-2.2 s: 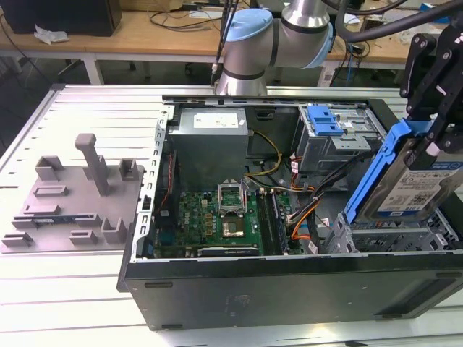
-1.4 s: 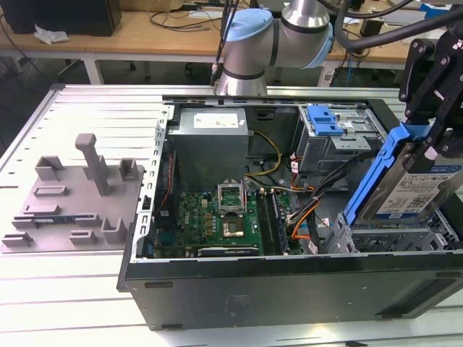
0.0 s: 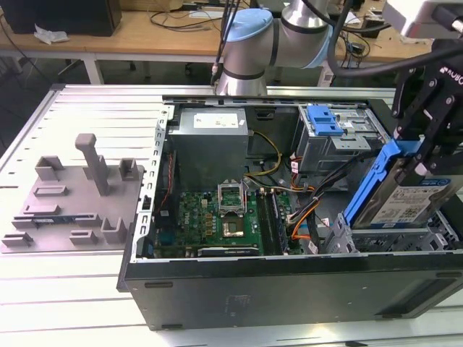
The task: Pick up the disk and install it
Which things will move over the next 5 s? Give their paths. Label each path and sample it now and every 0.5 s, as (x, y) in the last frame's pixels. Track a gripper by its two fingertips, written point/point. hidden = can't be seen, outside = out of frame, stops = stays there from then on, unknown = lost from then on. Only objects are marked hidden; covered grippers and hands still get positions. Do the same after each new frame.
hard disk in blue caddy: (399, 189) (393, 202) (386, 214) (380, 226) (375, 236) stops
gripper: (396, 160)/(407, 178) (393, 166)/(404, 184) (382, 175)/(399, 206) (382, 175)/(399, 206) (382, 175)/(399, 206) (382, 175)/(399, 206) (376, 165)/(393, 193) (385, 156)/(403, 181) (402, 156)/(422, 180) (416, 161)/(437, 183) (418, 160)/(438, 182)

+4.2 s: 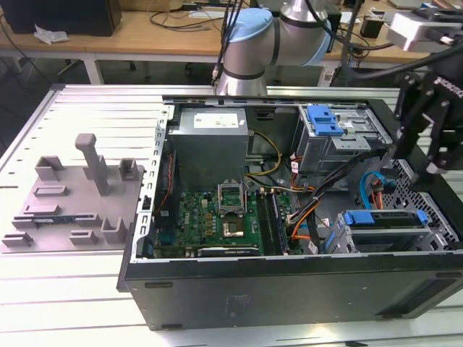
gripper: (408, 157)/(428, 180) (416, 162)/(437, 184) (419, 160)/(439, 182) (421, 158)/(440, 180) (419, 161)/(435, 182) (418, 161)/(433, 182) (410, 155)/(425, 173) (405, 154)/(418, 171) (394, 155)/(406, 171) (391, 160)/(399, 170) (387, 162)/(395, 172)

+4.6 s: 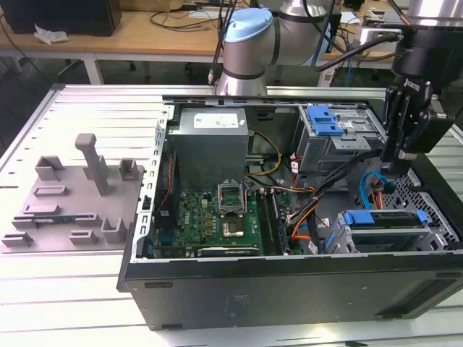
gripper: (391, 161)/(399, 171) (387, 161)/(395, 172) (389, 162)/(397, 172) (387, 163)/(394, 172) (389, 164)/(396, 171) (390, 167)/(394, 171) (388, 166)/(392, 170) (389, 168)/(393, 171) stops

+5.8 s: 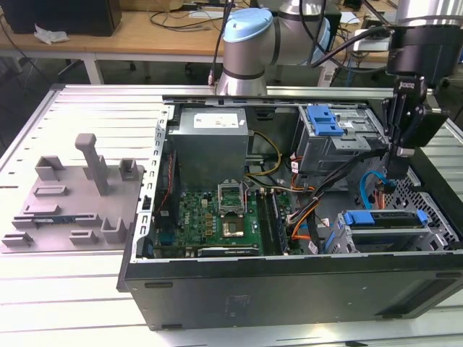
black SATA power connector: (394, 177) (397, 184) (401, 191) (404, 198) (402, 198) (400, 196) (399, 195) (399, 197) stops
gripper: (398, 169)/(400, 171) (406, 180)/(408, 182) (409, 187)/(411, 189) (409, 192)/(411, 195) (406, 192)/(408, 194) (402, 187)/(404, 190) (402, 188)/(404, 191) (402, 189)/(404, 192) (404, 194)/(406, 198) stops

